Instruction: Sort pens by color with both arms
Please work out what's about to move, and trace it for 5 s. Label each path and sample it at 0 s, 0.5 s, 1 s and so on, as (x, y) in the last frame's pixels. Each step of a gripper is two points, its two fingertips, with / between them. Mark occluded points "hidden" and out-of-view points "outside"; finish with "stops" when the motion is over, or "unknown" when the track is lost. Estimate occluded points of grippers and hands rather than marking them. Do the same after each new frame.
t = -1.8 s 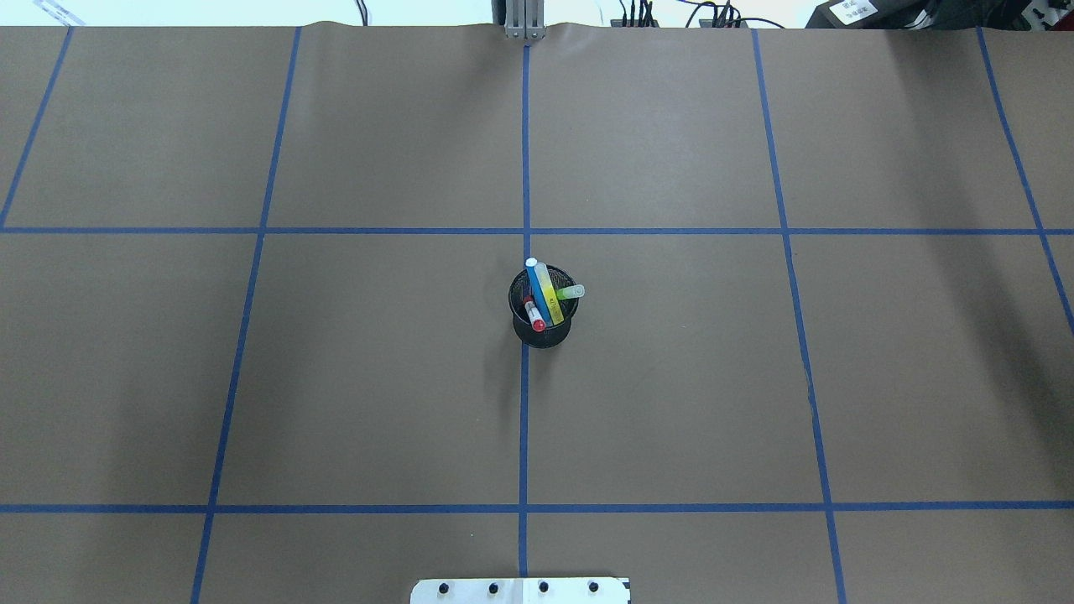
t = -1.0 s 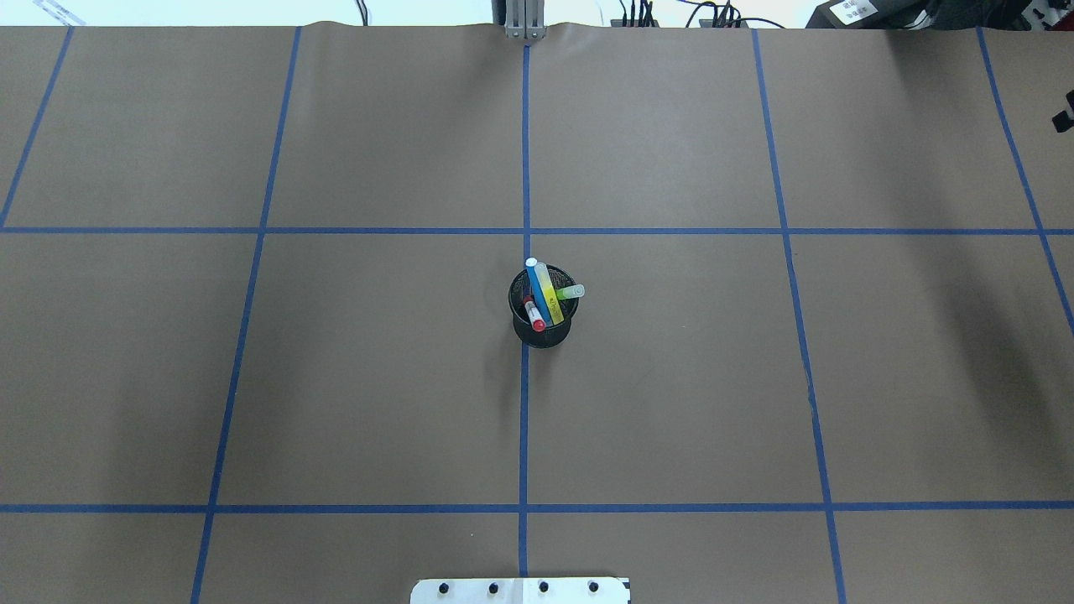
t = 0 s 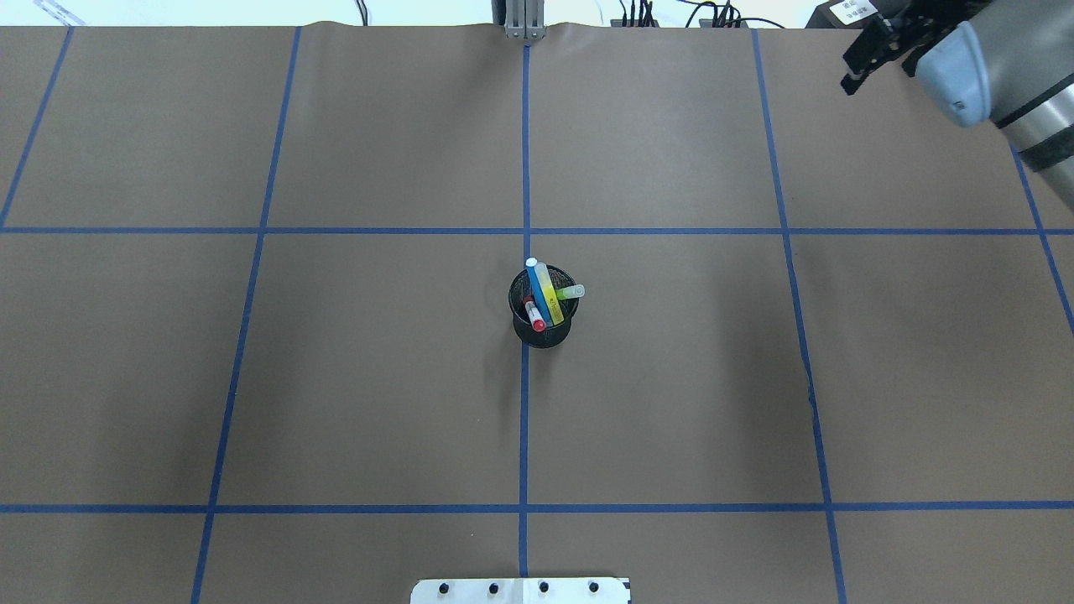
robot's right gripper: (747, 109)/(805, 94) (596, 137)/(661, 126) (516, 178)/(581, 162) (500, 224)/(563, 202) (499, 246)/(557, 222) (503, 269)/(553, 249) (504, 276)/(548, 258) (507, 258)/(550, 242) (514, 254)/(552, 240) (516, 266)/(549, 253) (513, 274)/(545, 263)

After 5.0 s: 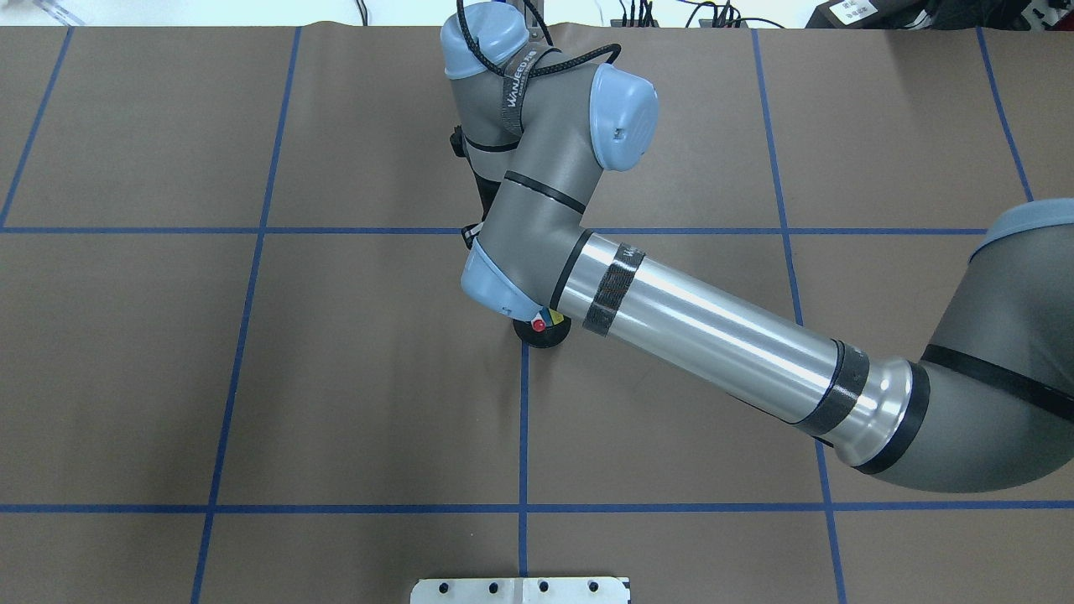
blue pen: (539, 290) (538, 291) (537, 292) (537, 292) (537, 292) (537, 292) (537, 292) (536, 285) (530, 252) (549, 203) (633, 201)
robot's right gripper: (513, 274)/(544, 263) (513, 273)/(539, 264) (514, 273)/(535, 265) (515, 273)/(533, 267) (517, 272)/(534, 266) (520, 268)/(533, 264) (521, 268)/(533, 264) (522, 258)/(534, 255) (519, 222)/(532, 219) (539, 156)/(553, 154) (642, 117)/(656, 116)

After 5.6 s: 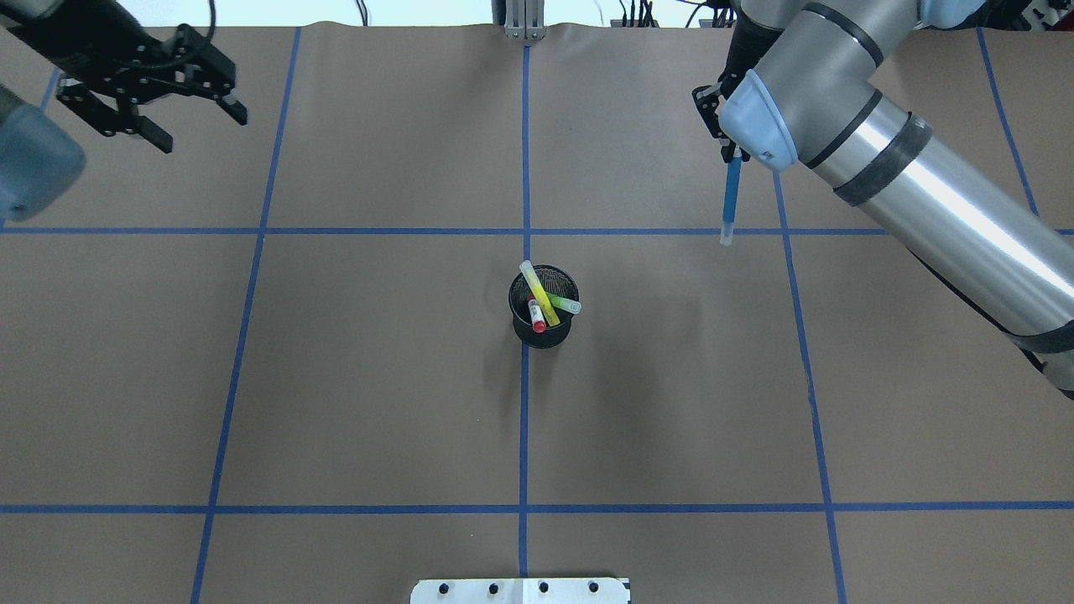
blue pen: (732, 200) (707, 202) (647, 207) (620, 229) (605, 244) stops
robot's left gripper: (175, 148)/(244, 123) (363, 165)/(434, 132) (439, 194)/(509, 163) (450, 201)/(519, 170) (451, 202)/(519, 172) (455, 216)/(523, 187) (471, 261)/(538, 238) (498, 284)/(561, 265) (495, 288)/(557, 278) (497, 294)/(555, 288) (507, 311)/(557, 307)
robot's right gripper: (725, 158)/(738, 157) (705, 166)/(717, 165) (641, 163)/(654, 163) (607, 199)/(619, 199) (599, 209)/(615, 209) (595, 175)/(647, 176) (631, 113)/(696, 117) (645, 110)/(709, 114) stops

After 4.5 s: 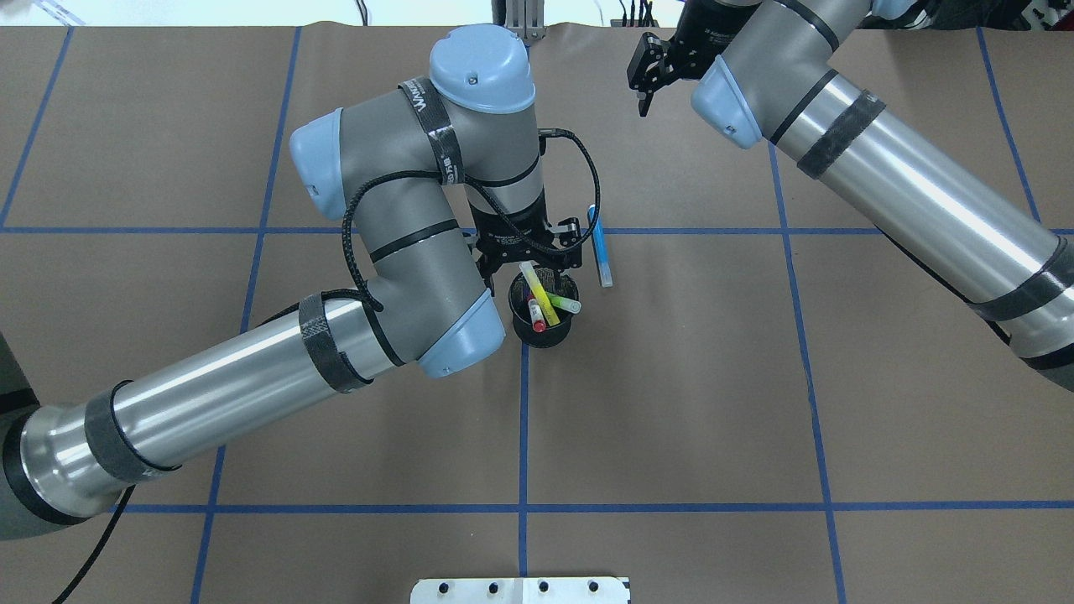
white marker with red cap: (535, 314) (535, 314) (535, 314) (535, 314) (535, 312) (538, 309) (526, 289) (516, 250) (539, 179) (555, 180) (560, 202)
robot's left gripper: (497, 294)/(555, 288) (507, 311)/(557, 307) (513, 320)/(553, 317) (522, 324)/(551, 322) (528, 329)/(545, 328) (536, 329)/(550, 328) (526, 331)/(542, 331) (509, 256)/(525, 256) (536, 194)/(550, 193) (549, 188)/(561, 187) (558, 207)/(570, 207)
robot's right gripper: (644, 112)/(708, 116) (646, 113)/(710, 117) (647, 114)/(710, 118) (647, 114)/(711, 118) (648, 114)/(712, 118) (647, 114)/(711, 118) (643, 118)/(707, 122) (644, 139)/(704, 141) (655, 114)/(715, 120) (662, 94)/(724, 102) (663, 92)/(724, 100)

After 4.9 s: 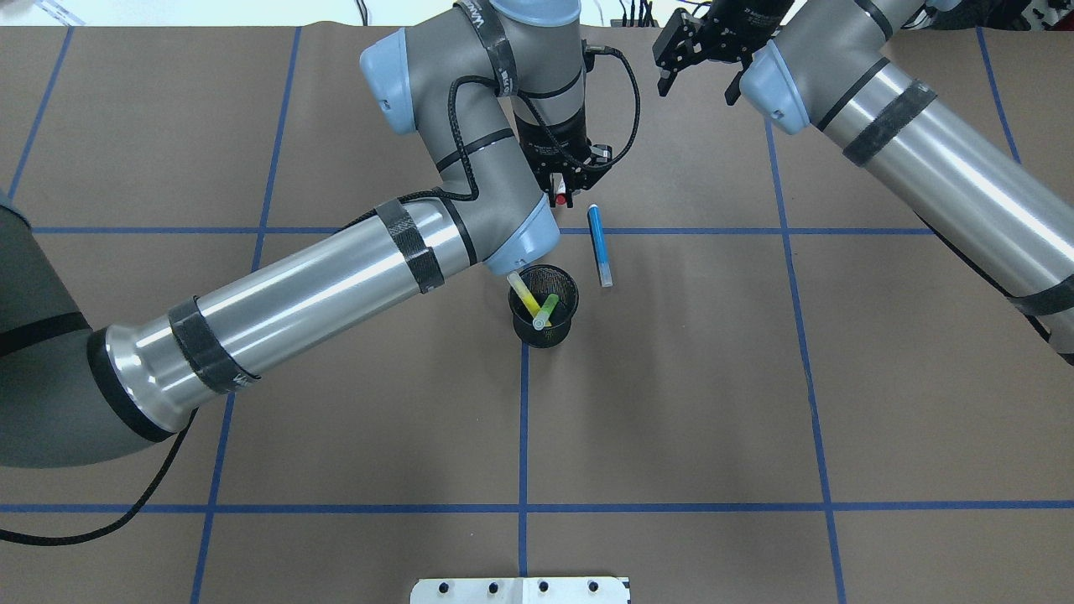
white marker with red cap: (559, 198) (566, 223) (572, 245) (572, 245) (572, 245) (572, 245) (572, 245) (572, 245) hidden hidden hidden
robot's left gripper: (555, 202)/(567, 202) (564, 225)/(581, 226) (558, 217)/(592, 218) (507, 168)/(543, 168) (388, 160)/(423, 165) (319, 159)/(353, 167) (287, 167)/(321, 175) (282, 168)/(316, 176) stops
robot's right gripper: (663, 92)/(724, 100) (664, 92)/(725, 100) (657, 87)/(719, 96) (635, 81)/(699, 96) (582, 112)/(648, 136) (542, 192)/(609, 216) (521, 265)/(585, 285) (512, 293)/(574, 306) (512, 308)/(566, 311) (514, 318)/(564, 320) (519, 323)/(561, 325)

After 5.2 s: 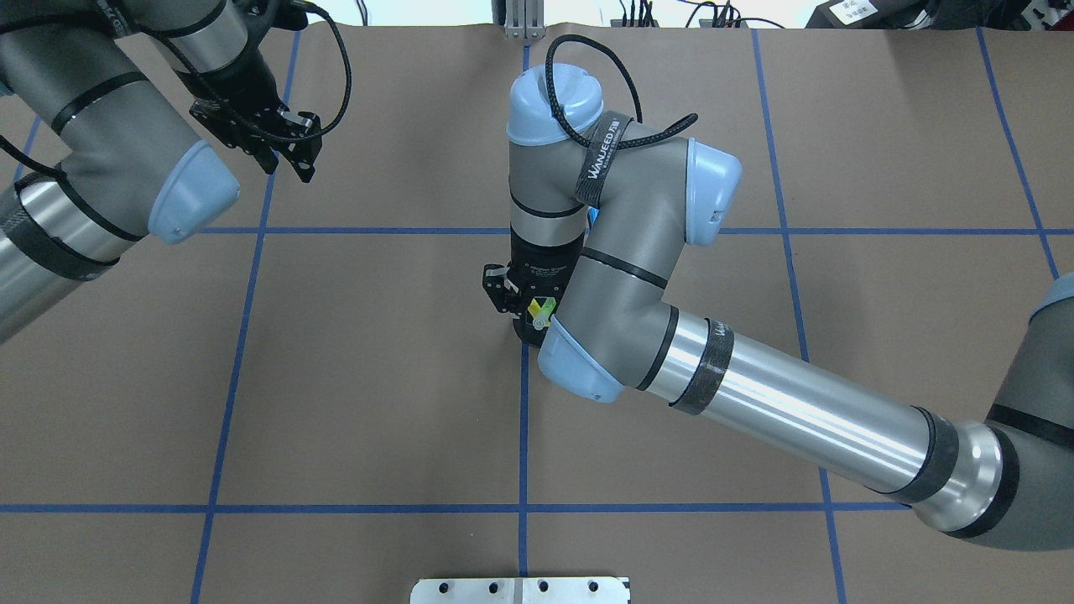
green highlighter: (547, 310) (546, 310) (546, 310) (547, 302) (558, 277) (571, 218) (567, 176) (546, 184) (538, 207) (529, 226) (525, 229)
robot's left gripper: (276, 170)/(310, 178) (274, 172)/(308, 179) (274, 172)/(308, 179) (275, 172)/(308, 180) (277, 174)/(310, 182) (280, 178)/(314, 185) (285, 181)/(318, 189) (285, 182)/(319, 190) (286, 184)/(320, 192) (289, 186)/(323, 193) (338, 179)/(374, 177)
robot's right gripper: (522, 324)/(559, 326) (530, 326)/(555, 327) (537, 326)/(550, 327) (537, 318)/(550, 318) (546, 299)/(561, 300) (561, 235)/(576, 236) (555, 182)/(568, 182) (546, 194)/(558, 195) (540, 209)/(552, 210) (523, 195)/(568, 198) (590, 145)/(654, 145)

